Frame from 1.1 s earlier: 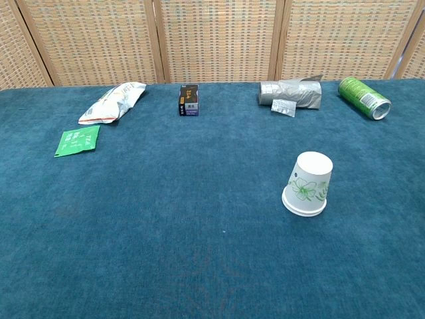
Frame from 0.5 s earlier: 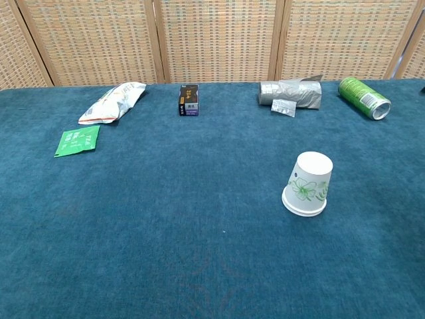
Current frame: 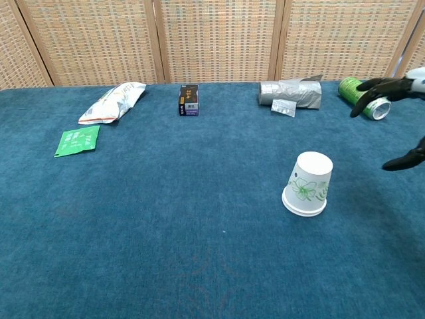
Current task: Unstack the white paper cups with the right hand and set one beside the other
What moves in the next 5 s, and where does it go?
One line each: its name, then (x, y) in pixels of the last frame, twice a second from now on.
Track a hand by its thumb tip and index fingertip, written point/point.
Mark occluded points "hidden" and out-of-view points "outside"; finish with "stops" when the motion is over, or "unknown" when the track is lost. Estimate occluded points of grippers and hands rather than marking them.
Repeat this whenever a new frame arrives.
white paper cup with green flower: (308, 182) (308, 182) (308, 182) (308, 182) (308, 182) (309, 181) (310, 169) (325, 140) (360, 125) (378, 160) (374, 181)
right robot hand: (384, 167)/(352, 116) (332, 180)/(308, 138) (318, 181)/(300, 146) (322, 181)/(305, 149) (322, 182)/(308, 153) (324, 180)/(311, 152) (326, 167)/(313, 138) (345, 135)/(330, 104) (383, 120)/(367, 90) (398, 155)/(384, 128) (409, 171)/(382, 118)

